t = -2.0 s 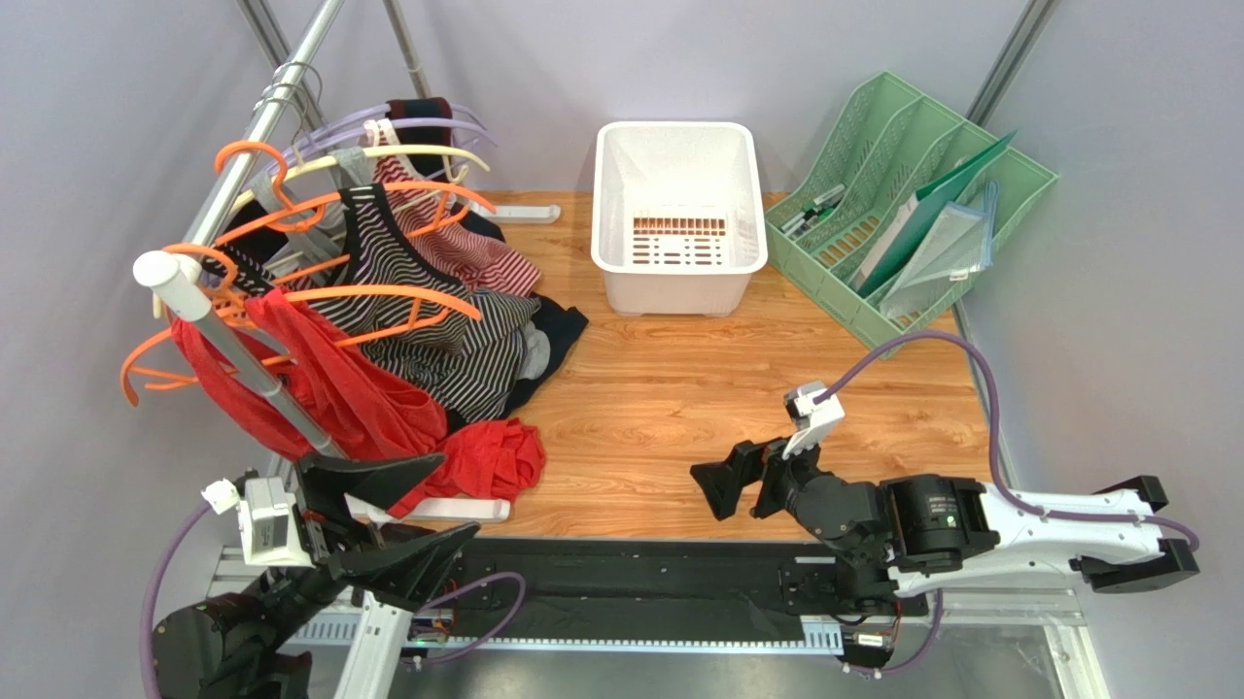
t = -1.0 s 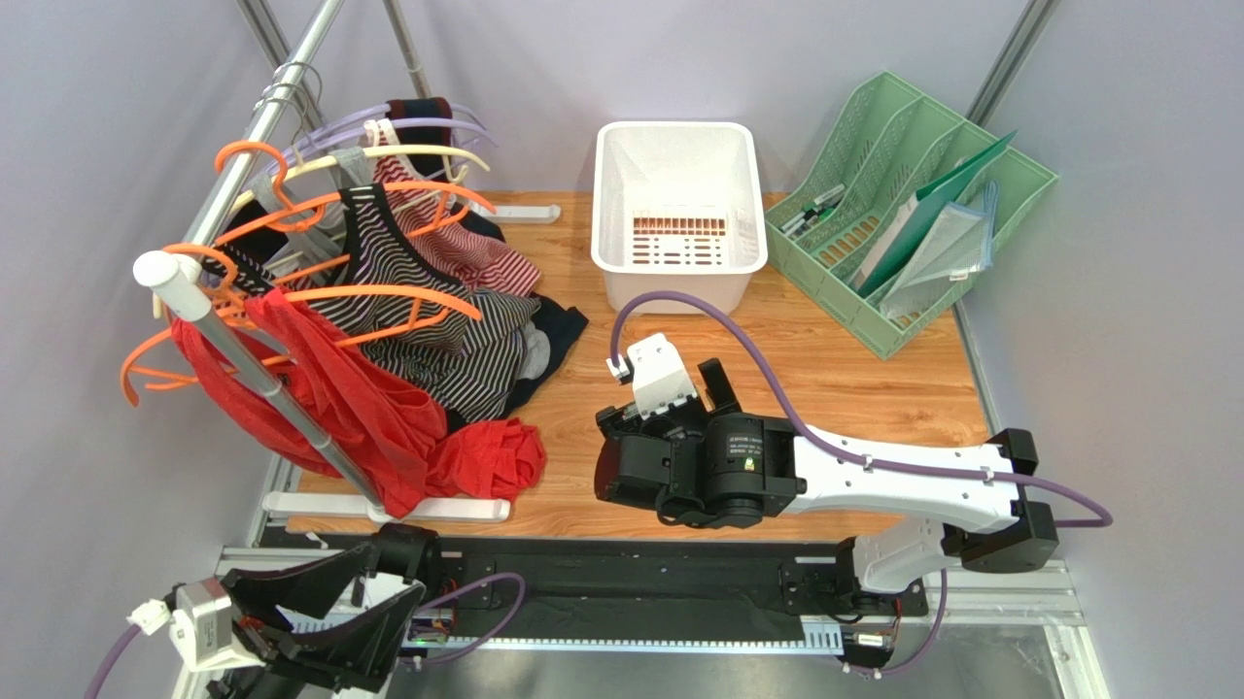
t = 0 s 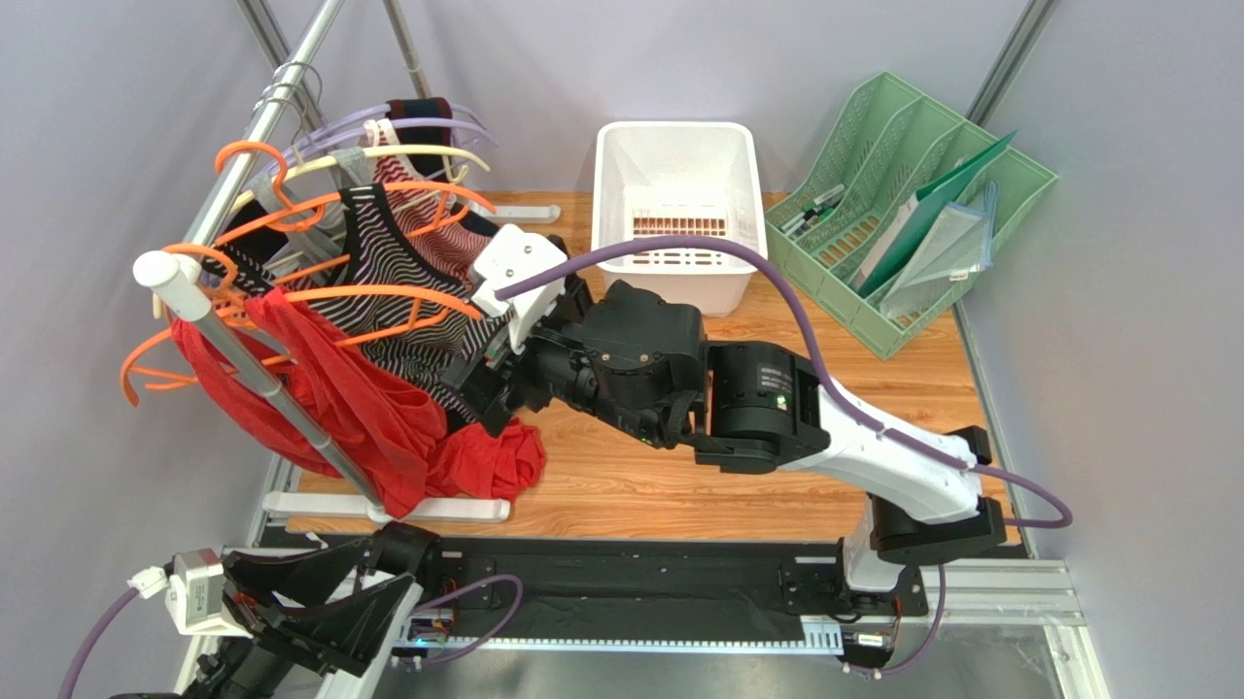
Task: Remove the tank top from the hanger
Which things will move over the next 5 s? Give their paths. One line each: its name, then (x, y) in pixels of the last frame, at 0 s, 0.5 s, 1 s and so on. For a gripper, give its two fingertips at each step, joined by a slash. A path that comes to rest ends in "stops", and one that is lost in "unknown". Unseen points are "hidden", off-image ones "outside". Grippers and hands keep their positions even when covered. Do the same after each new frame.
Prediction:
red tank top: (360, 410) (360, 410) (360, 410) (361, 412) (362, 412) (362, 410) (363, 406) (380, 415) (400, 414) (411, 411) (422, 413)
orange plastic hanger: (292, 324) (292, 324) (292, 324) (288, 324) (288, 323) (289, 315) (295, 309) (290, 298) (319, 296) (338, 280) (367, 280)
metal clothes rack with hanging garments: (354, 272) (354, 272) (354, 272) (354, 272) (351, 272) (350, 272) (350, 272) (354, 272) (359, 273) (373, 275) (380, 276)
robot's left gripper: (371, 541)/(409, 572) (372, 557)/(406, 599) (372, 569)/(405, 617) (374, 570)/(406, 619) (375, 571)/(406, 621) (374, 572)/(404, 623) (374, 572)/(404, 623) (374, 573)/(404, 623) (376, 571)/(407, 620) (401, 570)/(426, 617) (393, 575)/(418, 626)
robot's right gripper: (447, 364)/(506, 290) (407, 360)/(436, 295) (409, 325)/(427, 275) (399, 337)/(405, 311) (395, 328)/(397, 320) (385, 307)/(388, 299) (382, 288)/(385, 280) (384, 275)/(387, 267) (420, 278)/(423, 270) (476, 278)/(479, 270) (444, 257)/(447, 250)

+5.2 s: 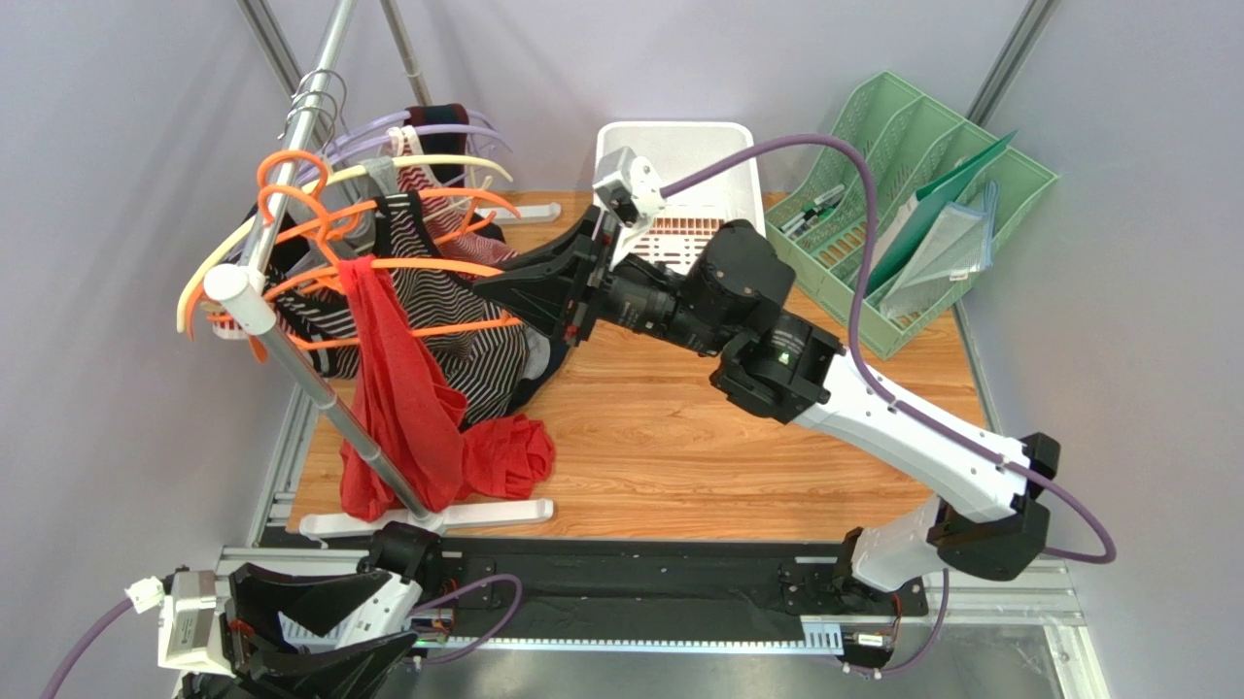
red tank top: (428, 415) (452, 428) (488, 438) (499, 448) (501, 450) (501, 450) (502, 446) (512, 440) (525, 433) (518, 438) (510, 447)
orange plastic hanger: (385, 285) (473, 321) (576, 355) (608, 366) (625, 379) (622, 380) (620, 373) (626, 350) (629, 319) (606, 351) (586, 390)
robot's left gripper: (390, 575)/(415, 628) (428, 524)/(449, 567) (485, 438)/(497, 463) (503, 389)/(515, 412) (579, 353)/(593, 379) (587, 305)/(615, 320) (606, 292)/(627, 297) (659, 277)/(659, 277) (676, 244)/(676, 244) (647, 236)/(647, 236) (614, 294)/(614, 294)
robot's right gripper: (480, 277)/(484, 269) (581, 324)/(585, 316) (672, 364)/(676, 358) (704, 389)/(708, 383) (713, 399)/(717, 393) (711, 400)/(714, 395) (703, 403)/(707, 398) (706, 414)/(710, 410) (763, 398)/(804, 385) (673, 385)/(715, 359) (613, 400)/(634, 373)

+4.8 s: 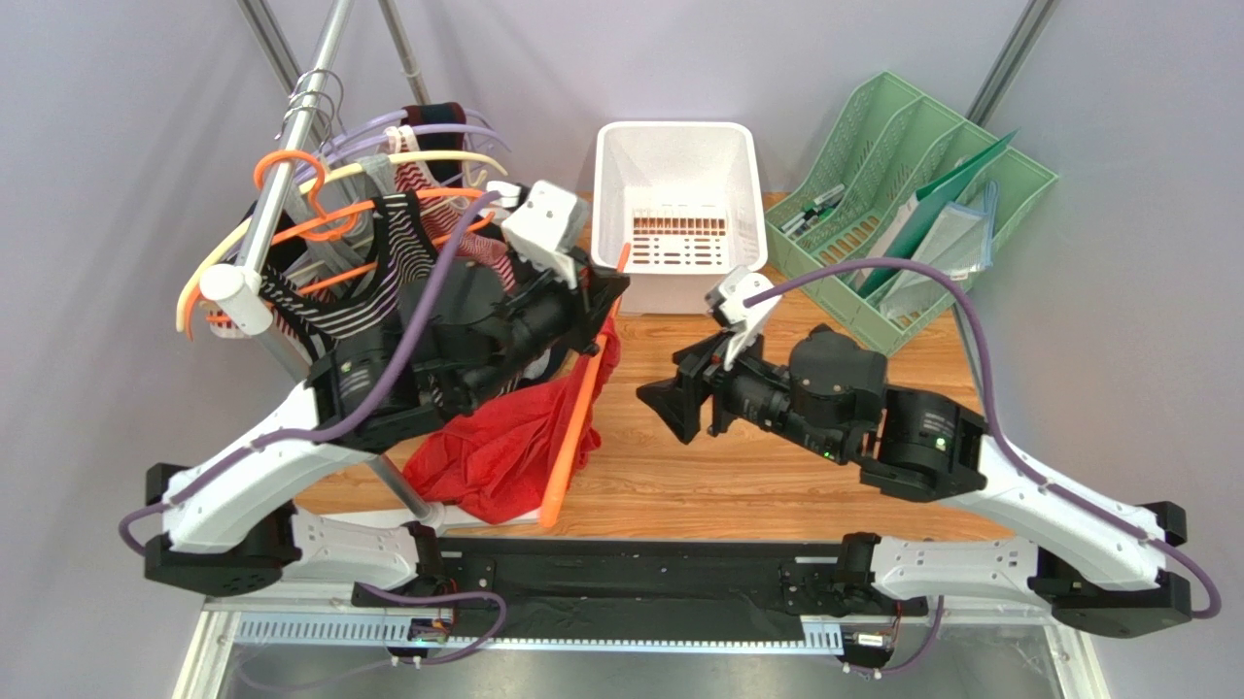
red tank top: (513, 443) (502, 455) (501, 456) (501, 462) (510, 469) (525, 464) (574, 419) (665, 369) (707, 425) (713, 433) (713, 433)
orange plastic hanger: (591, 379) (575, 415) (570, 419) (578, 400) (602, 349) (592, 315) (518, 331) (480, 389) (495, 405) (537, 384) (562, 359)
robot's left gripper: (628, 276)/(628, 276) (615, 314)/(615, 314) (607, 320)/(607, 320) (613, 306)/(613, 306) (628, 244)/(628, 244) (609, 186)/(609, 186) (529, 233)/(529, 233) (493, 291)/(493, 291) (526, 308)/(526, 308) (585, 293)/(585, 293) (563, 249)/(563, 249)
robot's right gripper: (640, 390)/(672, 358) (590, 409)/(606, 379) (591, 389)/(595, 382) (594, 394)/(594, 394) (611, 426)/(611, 426) (641, 429)/(641, 429) (676, 295)/(676, 295) (719, 165)/(719, 165) (687, 382)/(687, 382) (683, 403)/(727, 389) (617, 457)/(655, 409)

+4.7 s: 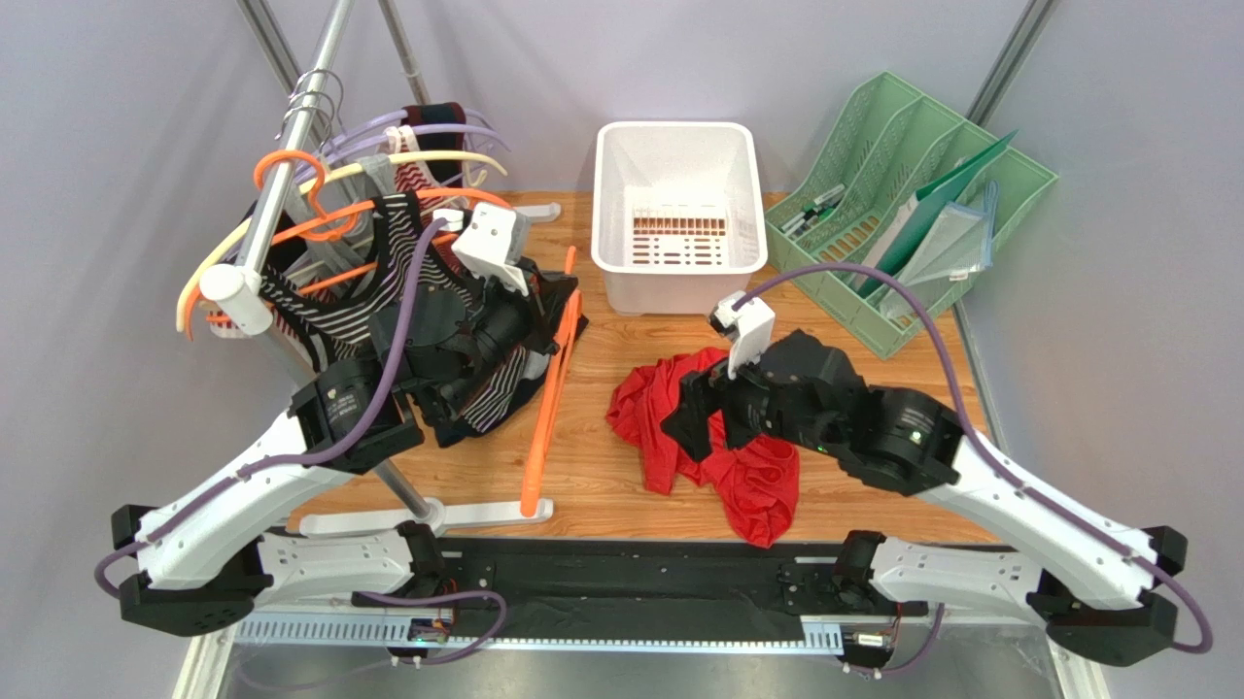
orange plastic hanger: (554, 375) (568, 347) (573, 328) (577, 317) (620, 274) (625, 172) (546, 100) (453, 78) (397, 72) (379, 68) (417, 67)
robot's left gripper: (574, 277)/(574, 277) (574, 243)/(574, 243) (569, 242)/(569, 242) (566, 243)/(566, 243) (522, 256)/(563, 267) (498, 390)/(517, 425) (466, 462)/(474, 495) (471, 465)/(481, 494) (475, 463)/(485, 491) (484, 464)/(495, 491) (555, 399)/(563, 434)
robot's right gripper: (664, 425)/(709, 395) (584, 464)/(625, 411) (577, 411)/(612, 384) (613, 383)/(620, 380) (659, 364)/(666, 361) (685, 265)/(691, 261) (617, 142)/(621, 137) (552, 131)/(554, 126) (493, 131)/(496, 126) (477, 130)/(480, 124) (516, 127)/(519, 122)

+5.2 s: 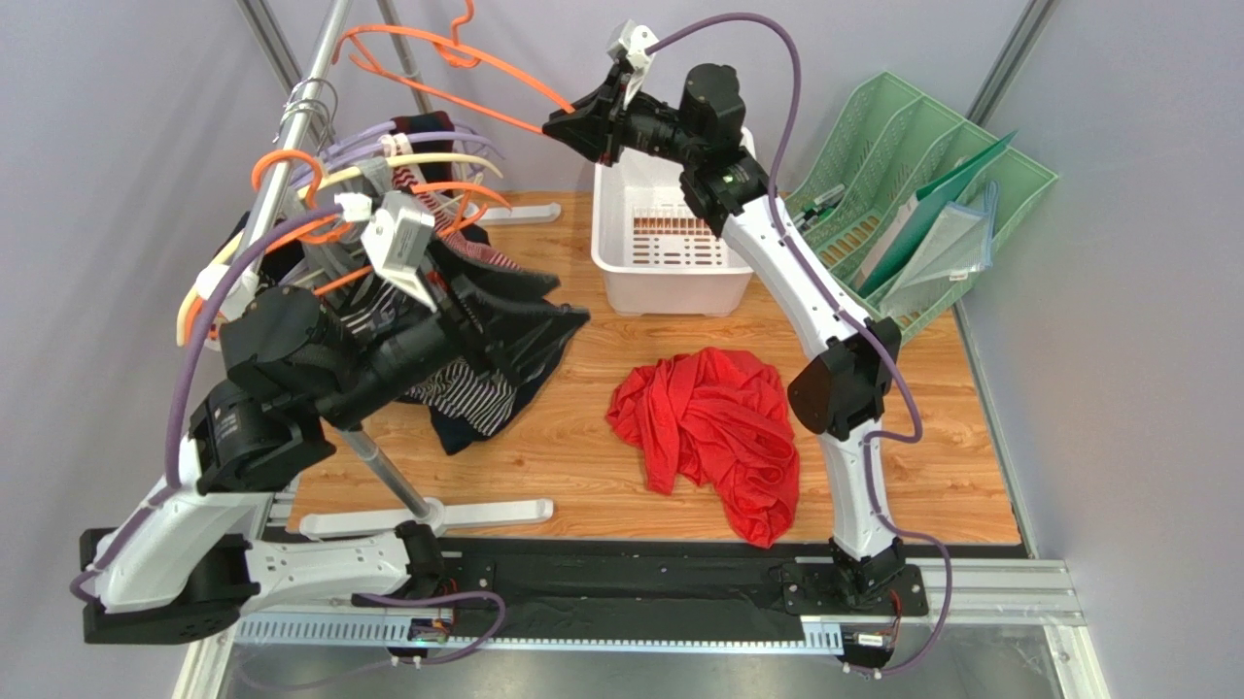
orange plastic hanger: (451, 68) (485, 95) (490, 103) (503, 113) (515, 115) (530, 102) (549, 89) (498, 63) (433, 47) (414, 50) (423, 58)
robot's left gripper: (566, 281)/(594, 311) (555, 137)/(590, 125) (558, 125)/(577, 103) (570, 118)/(584, 99) (588, 118)/(595, 108) (601, 108)/(601, 108) (618, 85)/(618, 85) (555, 48)/(555, 48) (460, 10)/(460, 10) (458, 22)/(458, 22) (451, 36)/(451, 36)
robot's right gripper: (548, 122)/(550, 117) (586, 137)/(588, 133) (592, 151)/(593, 147) (606, 163)/(608, 158) (618, 171)/(620, 167) (628, 172)/(631, 165) (699, 164)/(757, 146) (763, 265)/(815, 258) (749, 344)/(797, 331) (765, 364)/(813, 348) (761, 371)/(809, 354)

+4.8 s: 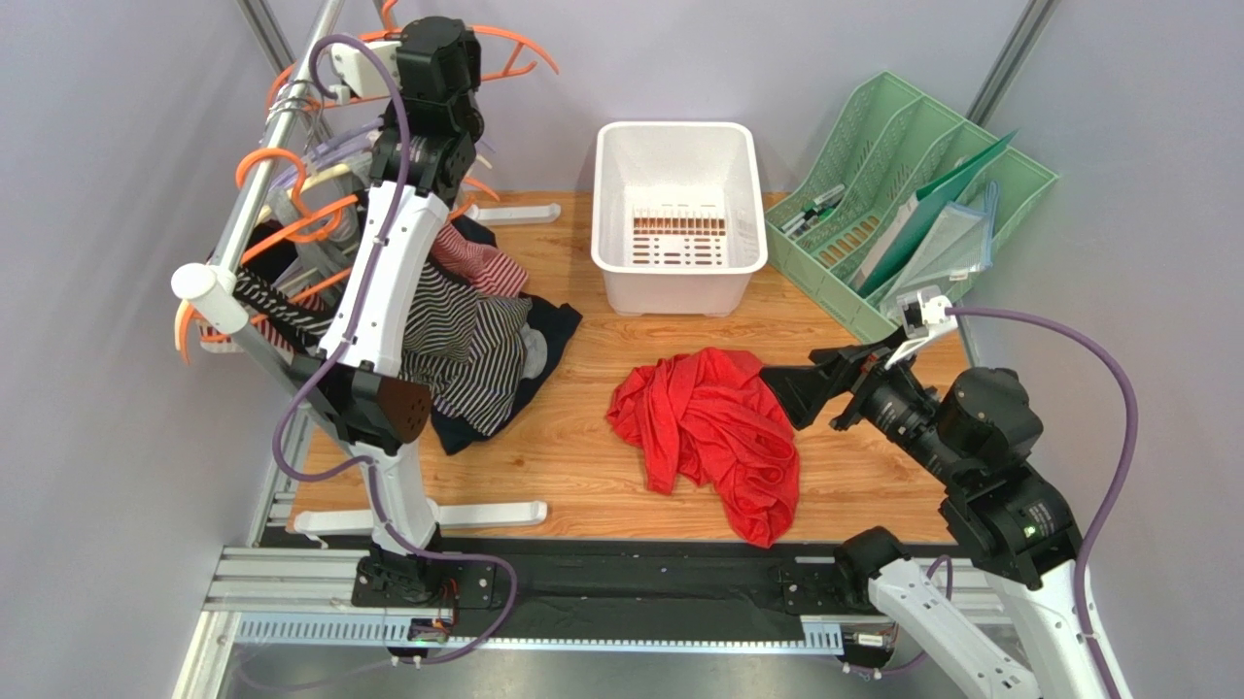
orange plastic hanger: (414, 56) (435, 60) (475, 58) (556, 92) (626, 168) (645, 218) (639, 235) (616, 249) (686, 306) (669, 375) (539, 388)
robot's left gripper: (451, 24)/(451, 24) (455, 29)/(455, 29) (496, 31)/(496, 31) (577, 47)/(577, 47) (673, 164)/(673, 164) (703, 237)/(703, 237) (673, 242)/(673, 242) (672, 249)/(672, 249) (652, 307)/(665, 303) (557, 459)/(548, 504) (471, 533)/(443, 597)
robot's right gripper: (762, 369)/(809, 352) (762, 373)/(810, 355) (721, 344)/(768, 328) (720, 292)/(772, 271) (734, 290)/(789, 258) (720, 324)/(748, 299) (723, 332)/(742, 317) (716, 326)/(721, 322) (794, 355)/(800, 352) (790, 447)/(794, 442) (675, 425)/(677, 419)

